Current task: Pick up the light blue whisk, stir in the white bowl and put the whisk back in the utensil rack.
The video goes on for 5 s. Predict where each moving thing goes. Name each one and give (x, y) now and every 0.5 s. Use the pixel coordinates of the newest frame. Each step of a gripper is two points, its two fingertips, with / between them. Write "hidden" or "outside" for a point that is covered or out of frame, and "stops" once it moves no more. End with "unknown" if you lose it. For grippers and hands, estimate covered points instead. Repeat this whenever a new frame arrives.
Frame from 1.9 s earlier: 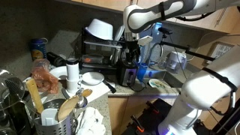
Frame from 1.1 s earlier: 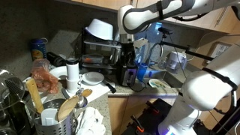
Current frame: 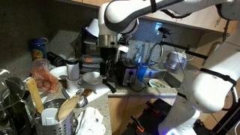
gripper: (110, 78)/(105, 83) (100, 85)/(92, 91) (98, 85)/(87, 91) (98, 86)/(87, 92) (101, 87)/(89, 95) (97, 84)/(83, 90) (92, 88)/(76, 94) (86, 89)/(69, 96) (82, 90)/(63, 97) (84, 92)/(65, 99) (84, 95)/(66, 101)

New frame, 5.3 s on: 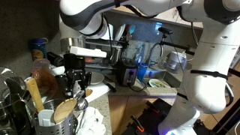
light blue whisk: (66, 111) (63, 111) (61, 112) (59, 105) (58, 97) (59, 85) (59, 76) (57, 69) (63, 67) (78, 69) (93, 72)
flat wooden spatula: (39, 104) (42, 103) (46, 103) (43, 102) (41, 100) (42, 98) (41, 97) (40, 98) (40, 101) stops
gripper: (83, 97)/(71, 101) (77, 99)/(73, 101) (76, 99)/(71, 100) (72, 90)/(67, 91) (67, 81)/(63, 81) (68, 70)/(64, 69) (68, 60)/(64, 59) (67, 53)/(62, 52) (70, 50)/(66, 49) (86, 53)/(83, 53) (96, 60)/(93, 60)

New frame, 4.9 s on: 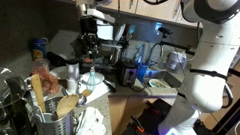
light blue whisk: (92, 72) (94, 74) (95, 76) (94, 77) (94, 76) (94, 74) (95, 71) (95, 69) (94, 67) (95, 67) (97, 68)
gripper: (95, 59)/(92, 59) (98, 64)/(95, 65) (95, 66)/(92, 67) (94, 66)/(91, 67) (94, 67)/(91, 68) (98, 66)/(95, 67) (98, 63)/(95, 64) (94, 59)/(92, 59) (95, 57)/(92, 57) (98, 58)/(95, 59) (99, 60)/(96, 60)

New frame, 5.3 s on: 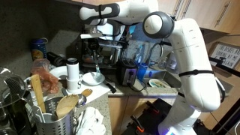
light blue whisk: (97, 68) (97, 68) (97, 69) (97, 69) (96, 69) (94, 69) (94, 68) (98, 68) (99, 64) (96, 58) (89, 55)
gripper: (97, 60)/(95, 61) (93, 61)/(90, 61) (93, 62)/(90, 62) (98, 62)/(95, 63) (95, 61)/(92, 62) (92, 62)/(90, 62) (95, 62)/(92, 62) (99, 61)/(97, 62) (99, 57)/(96, 57) (98, 49)/(95, 49) (94, 44)/(90, 43)

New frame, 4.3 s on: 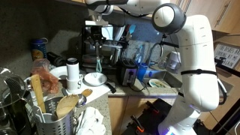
light blue whisk: (98, 58) (93, 56) (78, 54) (67, 54) (71, 55) (83, 54) (81, 54) (76, 55) (72, 57) (71, 60) (70, 64)
gripper: (99, 51)/(96, 52) (96, 45)/(93, 44) (86, 42)/(82, 40) (75, 40)/(71, 37) (79, 41)/(75, 39) (89, 39)/(85, 37) (88, 40)/(84, 37) (83, 38)/(78, 36) (78, 39)/(73, 36) (75, 42)/(70, 39) (74, 45)/(69, 43)

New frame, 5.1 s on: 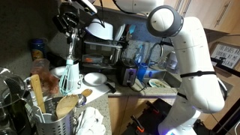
light blue whisk: (69, 64) (63, 63) (57, 61) (54, 61) (58, 63) (62, 65) (63, 69) (58, 73) (54, 78) (57, 79) (61, 79)
flat wooden spatula: (41, 101) (41, 101) (41, 101) (40, 101) (40, 101) (40, 102) (43, 101) (51, 101) (59, 100) stops
gripper: (74, 45)/(69, 43) (69, 46)/(64, 44) (62, 42)/(56, 40) (62, 39)/(56, 36) (65, 37)/(59, 34) (69, 39)/(63, 36) (73, 50)/(67, 48) (73, 54)/(67, 52) (61, 56)/(55, 54) (62, 57)/(56, 55) (66, 59)/(61, 58)

